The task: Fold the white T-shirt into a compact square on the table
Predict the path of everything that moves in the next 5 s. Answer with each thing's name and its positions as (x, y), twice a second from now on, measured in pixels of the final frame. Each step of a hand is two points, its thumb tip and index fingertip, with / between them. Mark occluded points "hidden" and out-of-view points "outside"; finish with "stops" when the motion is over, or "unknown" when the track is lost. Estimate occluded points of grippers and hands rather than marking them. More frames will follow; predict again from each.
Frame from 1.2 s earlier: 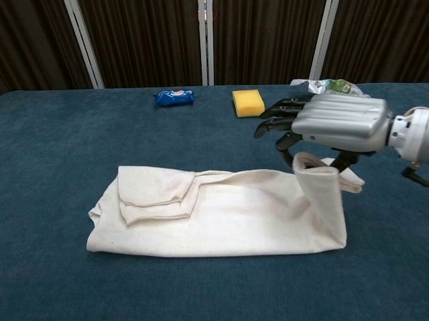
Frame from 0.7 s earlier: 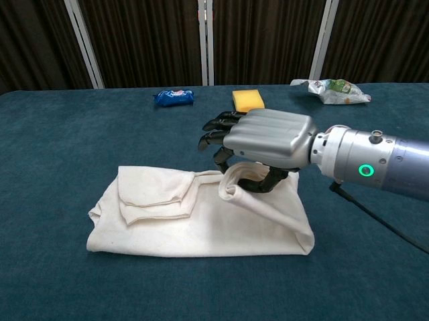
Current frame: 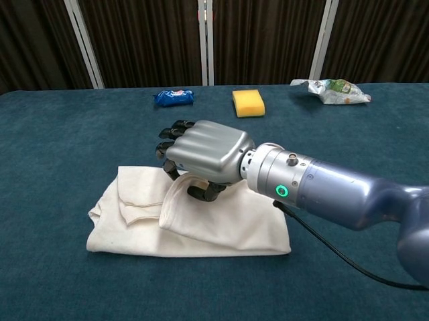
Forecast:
white T-shirt: (190, 212) (184, 212) (178, 212) (176, 211) stops
silver five-fingered robot hand: (189, 191)/(178, 181) (166, 189)/(155, 179) (146, 193)/(135, 183) (138, 202)/(117, 184) (142, 206)/(103, 172) (171, 177)/(117, 125) (220, 183)/(172, 139) (204, 193)/(169, 161) (173, 184)/(160, 171) (152, 172)/(145, 162) (152, 168)/(123, 132)

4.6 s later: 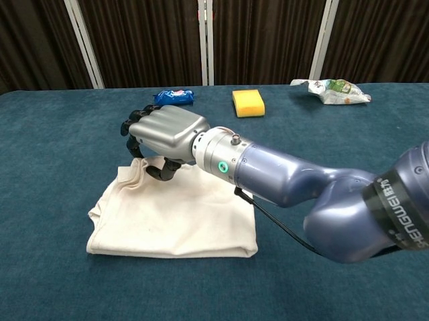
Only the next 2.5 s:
silver five-fingered robot hand: (148, 169)/(141, 159) (153, 167)/(118, 126) (170, 143)/(126, 83) (233, 108)/(193, 40) (351, 92)/(318, 7) outside

